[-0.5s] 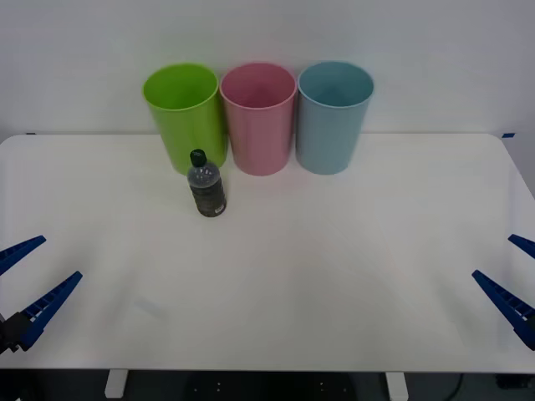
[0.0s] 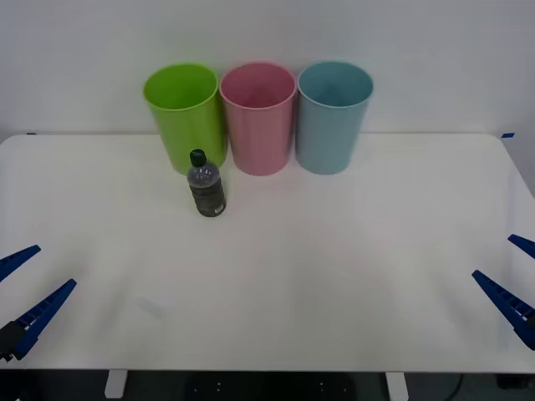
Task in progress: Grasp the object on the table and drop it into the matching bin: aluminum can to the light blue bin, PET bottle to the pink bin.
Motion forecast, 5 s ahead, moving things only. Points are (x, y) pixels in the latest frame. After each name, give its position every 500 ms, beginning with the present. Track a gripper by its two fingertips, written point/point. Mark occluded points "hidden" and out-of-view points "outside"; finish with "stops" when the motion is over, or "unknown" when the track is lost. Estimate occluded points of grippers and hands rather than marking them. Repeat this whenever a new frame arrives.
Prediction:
PET bottle with black cap and label: (206, 185) (206, 185) (206, 185) (206, 185) (206, 185) (206, 185) (206, 185) (206, 185) (206, 186) (201, 186) (184, 183)
robot's left gripper: (69, 280)/(36, 250) (77, 274)/(39, 251) (124, 253)/(85, 234) (159, 232)/(121, 216) (185, 212)/(148, 198) (208, 200)/(169, 189) (224, 191)/(187, 180) (229, 184)/(193, 174) (218, 181)/(204, 177) (213, 181)/(204, 179) (195, 176)/(186, 173)

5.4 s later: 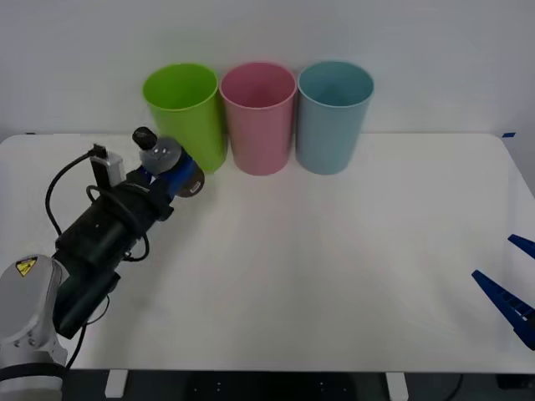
PET bottle with black cap and label: (171, 164) (155, 116) (170, 77) (199, 42) (229, 20) (247, 13) (251, 10) (254, 105) hidden hidden hidden
robot's left gripper: (182, 154)/(173, 152) (170, 109)/(160, 108) (176, 48)/(166, 49) (208, 20)/(197, 21) (239, 12)/(228, 12) (261, 5)/(250, 4) (266, 5)/(243, 3) (278, 3)/(229, 1) (263, 11)/(219, 11) (230, 35)/(188, 33) (179, 78)/(139, 70)

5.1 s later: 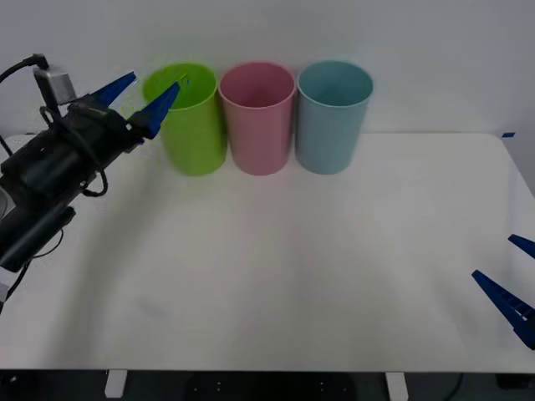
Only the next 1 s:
robot's left gripper: (171, 86)/(130, 77) (120, 148)/(79, 127) (99, 207)/(58, 179)

